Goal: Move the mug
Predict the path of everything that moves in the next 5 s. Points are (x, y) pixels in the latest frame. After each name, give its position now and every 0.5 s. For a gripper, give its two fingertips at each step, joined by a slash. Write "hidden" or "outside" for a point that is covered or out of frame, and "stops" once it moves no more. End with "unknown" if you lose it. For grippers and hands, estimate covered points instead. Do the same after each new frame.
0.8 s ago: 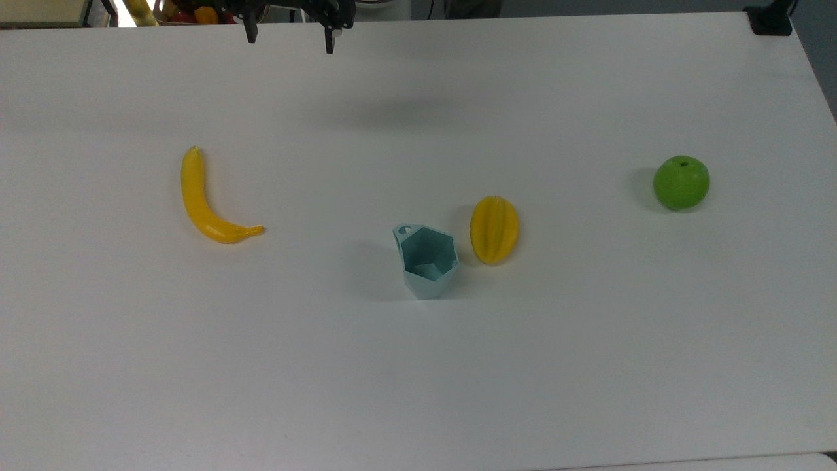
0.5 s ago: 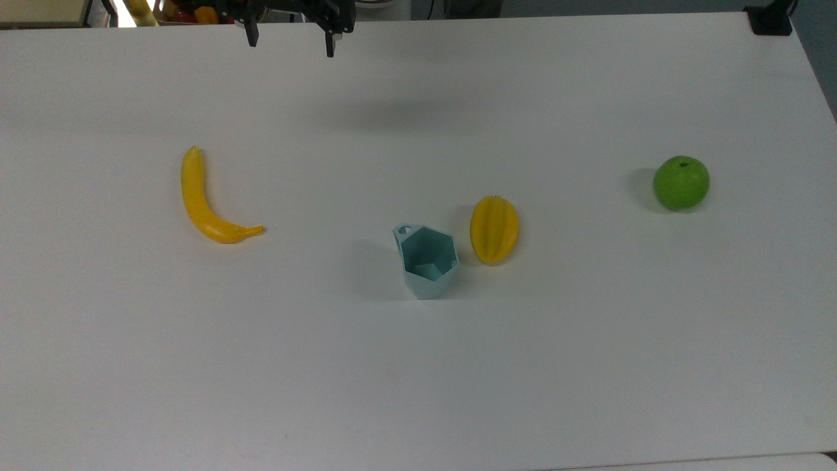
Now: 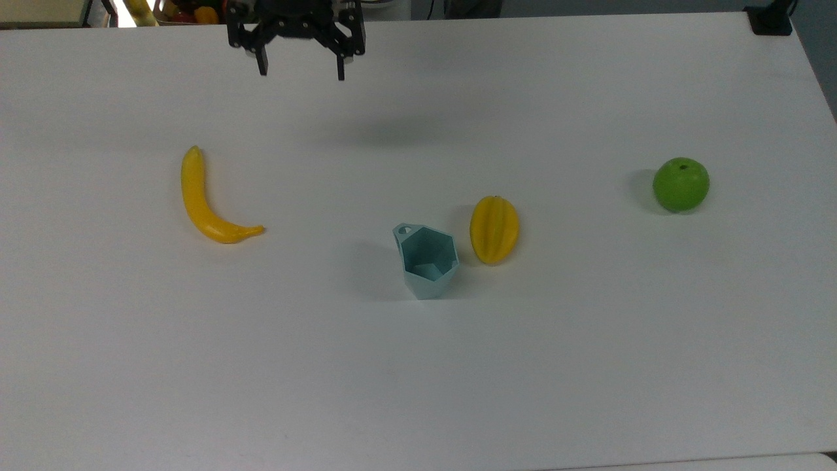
teal hexagonal mug: (428, 260) (428, 260) (428, 260) (427, 261) (422, 266) (407, 236) (386, 167) (378, 146) (373, 135) stops
gripper: (266, 78)/(336, 81) (334, 183)/(398, 175) (350, 233)/(408, 220) (378, 250)/(423, 238) (396, 252)/(411, 248) (390, 236)/(406, 234) (374, 137)/(390, 138) (374, 123)/(389, 125) (365, 107)/(386, 110) (344, 87)/(399, 95) (310, 63)/(377, 73)

